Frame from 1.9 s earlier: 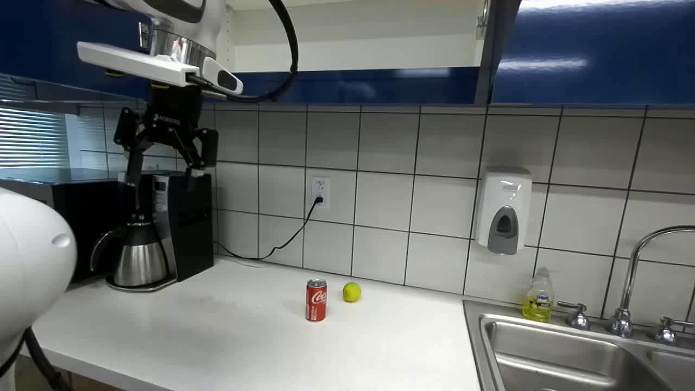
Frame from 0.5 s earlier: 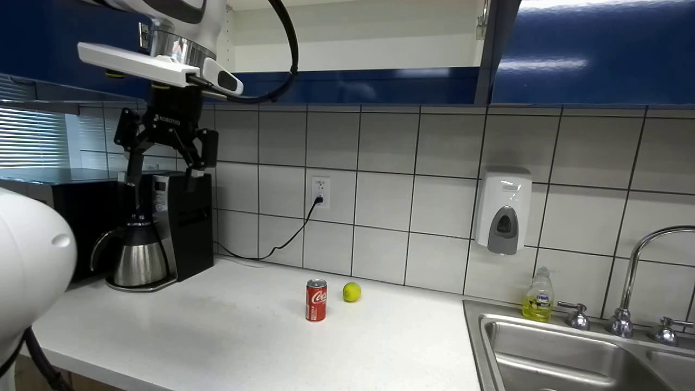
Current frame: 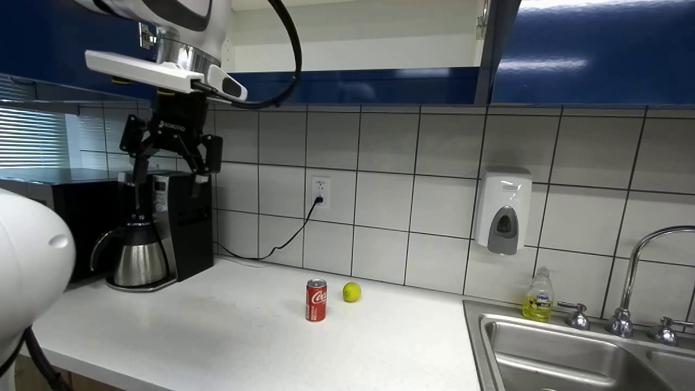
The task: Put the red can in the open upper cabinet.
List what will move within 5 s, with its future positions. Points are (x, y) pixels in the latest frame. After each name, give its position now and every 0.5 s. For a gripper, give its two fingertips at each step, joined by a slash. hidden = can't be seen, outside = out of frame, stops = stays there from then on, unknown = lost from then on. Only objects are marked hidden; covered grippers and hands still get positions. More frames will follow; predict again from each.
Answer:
gripper: (194, 197)/(142, 185) (221, 225)/(174, 215) (242, 256)/(200, 248) (261, 282)/(221, 276) (280, 296)/(243, 292) (301, 296)/(267, 294) (313, 298)/(281, 297) (324, 297)/(292, 297) (327, 297)/(296, 296) (328, 298)/(297, 298) (331, 297)/(301, 298)

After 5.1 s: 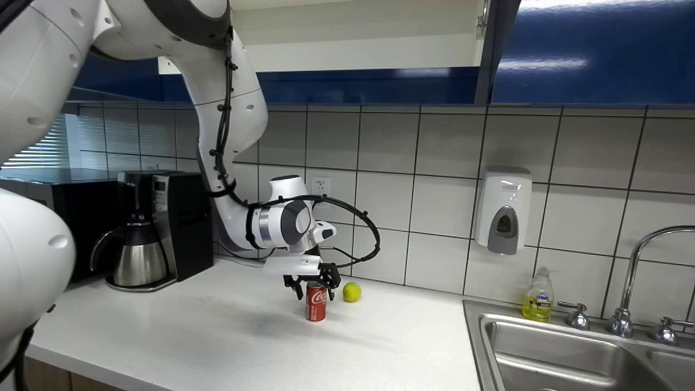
red Coca-Cola can: (316, 301) (316, 301) (317, 301) (310, 299) (303, 298) (295, 292) (284, 279) (273, 267) (266, 253) (257, 236) (244, 223)
gripper: (331, 297)/(302, 298) (331, 297)/(301, 298) (327, 298)/(307, 299) (325, 297)/(305, 298) (316, 297)/(296, 297) (306, 291)/(286, 292) (296, 278)/(275, 279) (285, 266)/(264, 266) (279, 251)/(257, 252) (270, 234)/(247, 235) (258, 223)/(234, 224)

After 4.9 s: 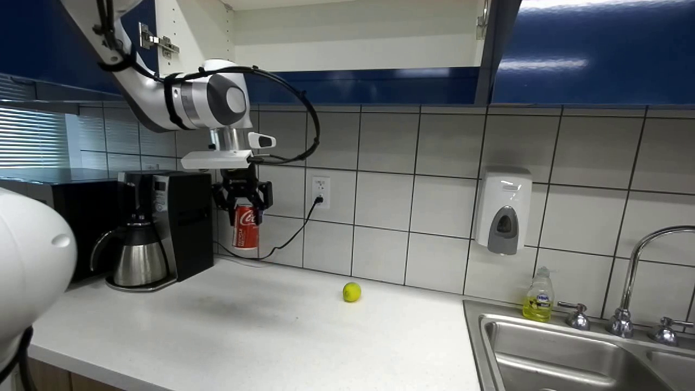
red Coca-Cola can: (245, 226) (234, 207) (227, 178) (224, 153) (220, 128) (215, 104) (213, 79) (216, 64) (219, 56) (217, 45) (215, 37)
gripper: (259, 224)/(236, 225) (249, 204)/(224, 205) (242, 175)/(217, 176) (238, 151)/(213, 152) (235, 127)/(209, 128) (230, 102)/(204, 104) (227, 76)/(201, 78) (230, 60)/(204, 62) (234, 54)/(210, 56) (231, 45)/(207, 46) (228, 34)/(204, 36)

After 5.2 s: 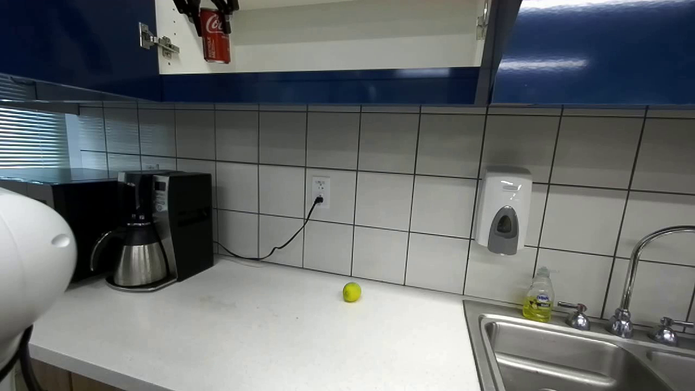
red Coca-Cola can: (215, 36) (220, 37) (227, 39) (235, 45) (242, 50) stops
gripper: (229, 34)/(205, 36) (234, 35)/(211, 36) (240, 38)/(218, 39) (249, 44)/(228, 46) (254, 48)/(234, 49) (256, 48)/(235, 50) (257, 48)/(235, 50) (262, 51)/(232, 53) (261, 48)/(231, 50) (258, 41)/(228, 44) (251, 27)/(219, 29)

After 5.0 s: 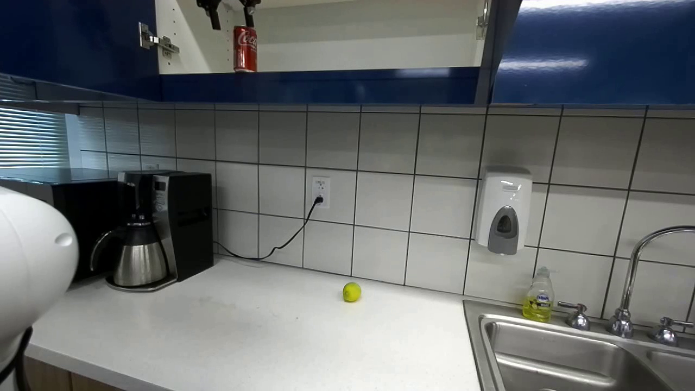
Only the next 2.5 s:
gripper: (251, 27)/(219, 29) (235, 14)/(200, 16) (212, 22)/(175, 24) (199, 52)/(159, 53) (191, 76)/(148, 77) (190, 77)/(148, 77)

